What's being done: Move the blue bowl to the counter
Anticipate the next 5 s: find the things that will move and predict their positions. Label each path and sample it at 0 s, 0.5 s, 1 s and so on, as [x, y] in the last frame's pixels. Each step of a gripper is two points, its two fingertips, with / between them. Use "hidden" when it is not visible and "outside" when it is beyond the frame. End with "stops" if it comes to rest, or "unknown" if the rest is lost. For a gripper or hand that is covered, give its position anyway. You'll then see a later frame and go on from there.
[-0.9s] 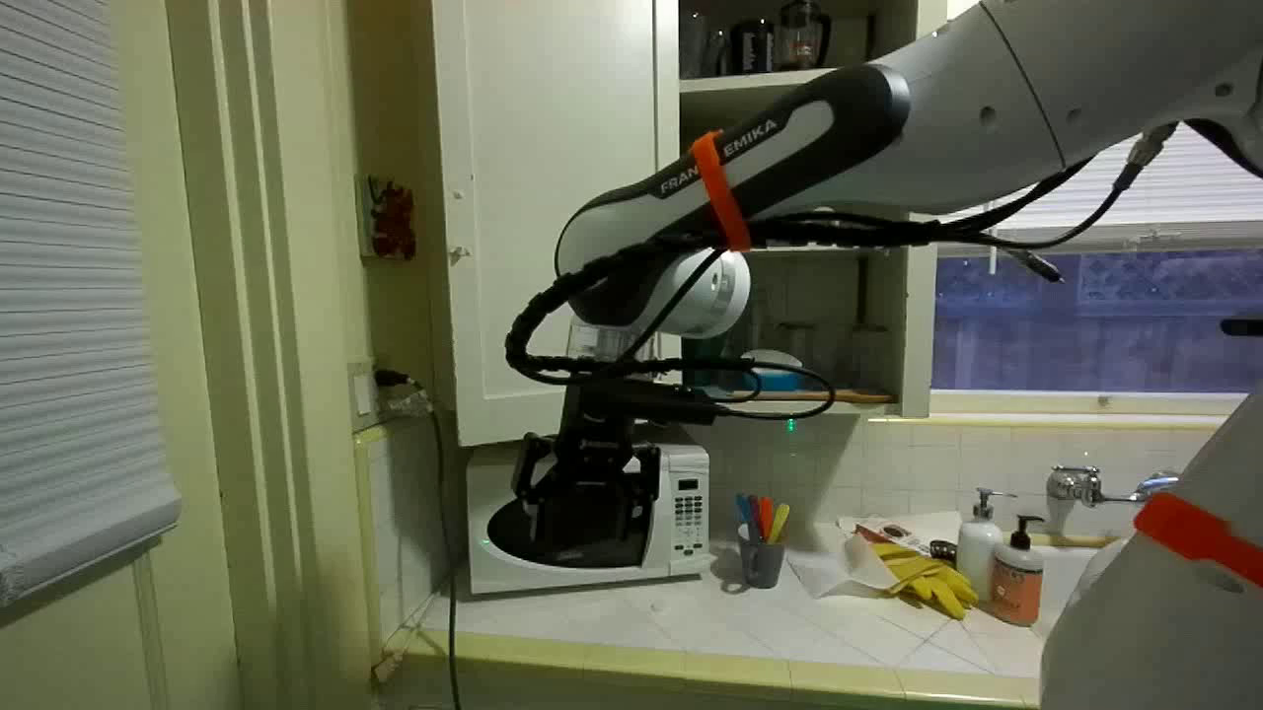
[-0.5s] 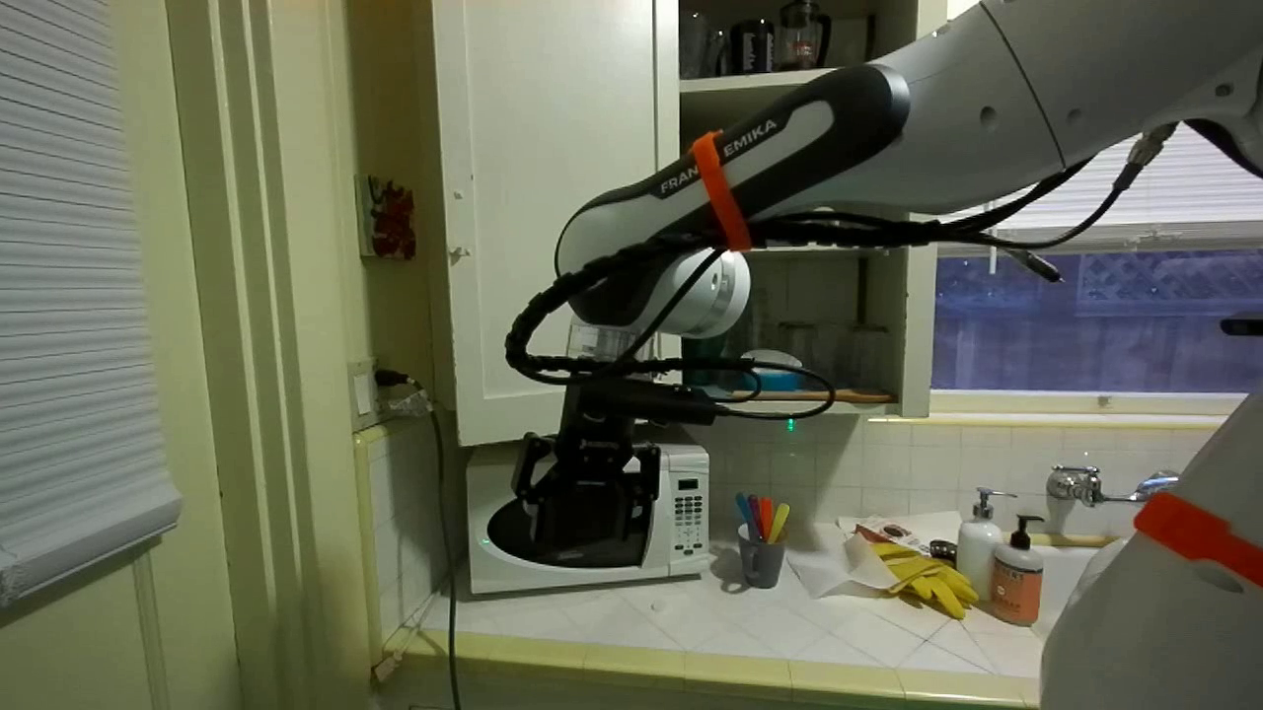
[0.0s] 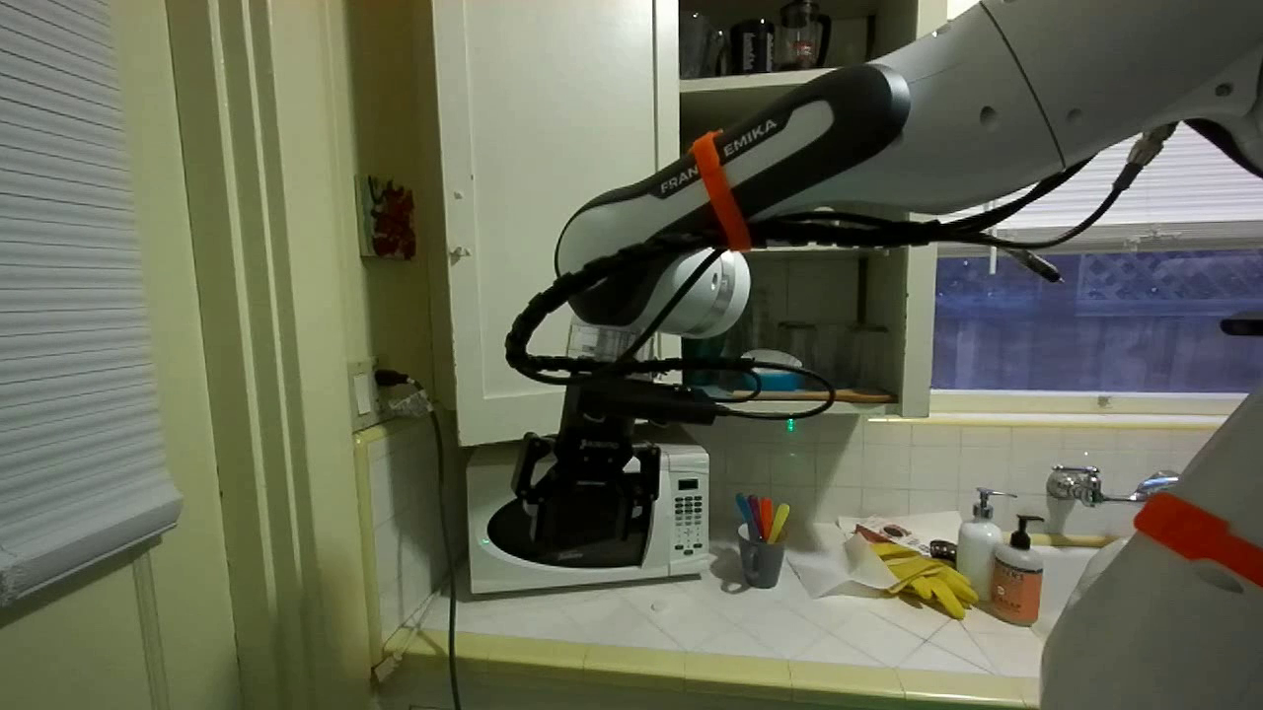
gripper: [620, 538]/[542, 540] [620, 509]/[545, 498] [659, 478]/[595, 458] [750, 465]/[695, 442] [783, 448]/[735, 419] [799, 417]/[773, 387] [786, 392]/[778, 361] [795, 386]/[788, 354] [789, 384]/[780, 353] [791, 384]/[784, 359] [795, 389]/[788, 363]

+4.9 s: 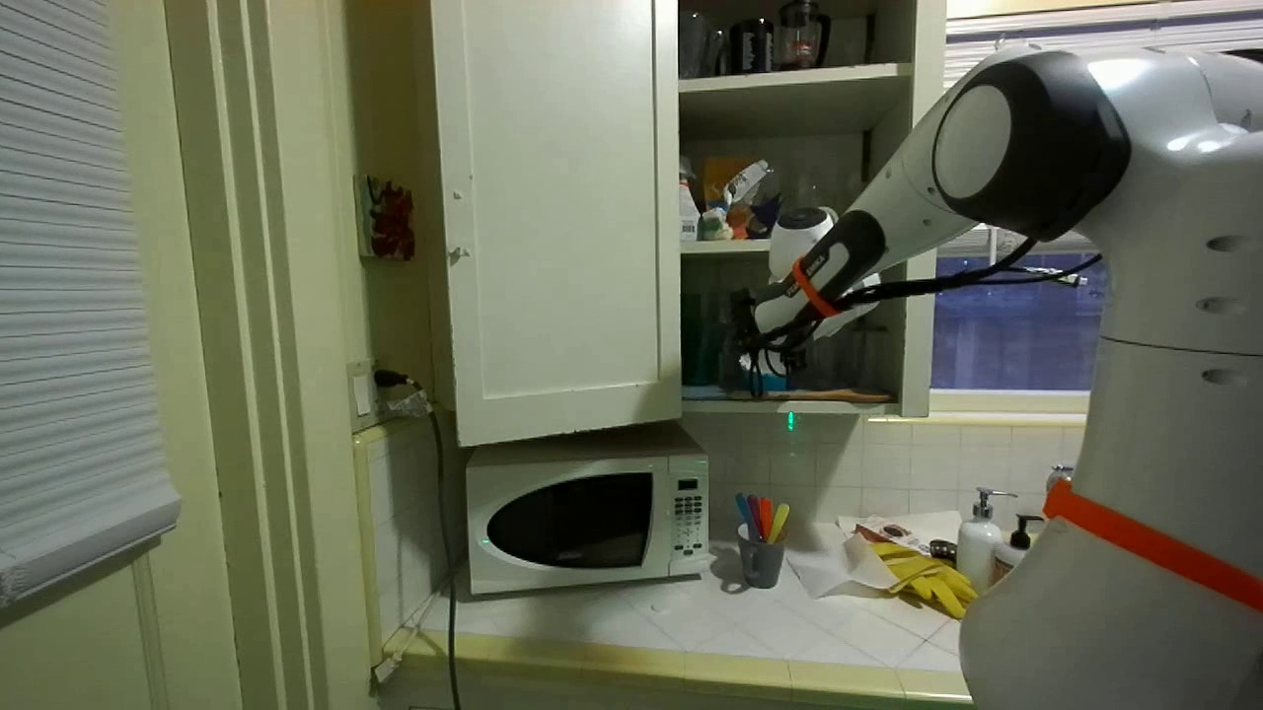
blue bowl with white paper liner: [772, 375] [769, 375] [767, 374] [765, 367] [763, 360] [775, 359] [809, 408] [828, 516] [856, 583] [884, 597] [899, 606]
gripper: [793, 389]/[786, 362] [796, 387]/[790, 365] [780, 380]/[777, 369] [776, 376]/[776, 374] [773, 357]/[773, 356] [799, 367]/[798, 366] [839, 406]/[837, 406] [851, 523]/[849, 523] [884, 601]/[883, 600] stops

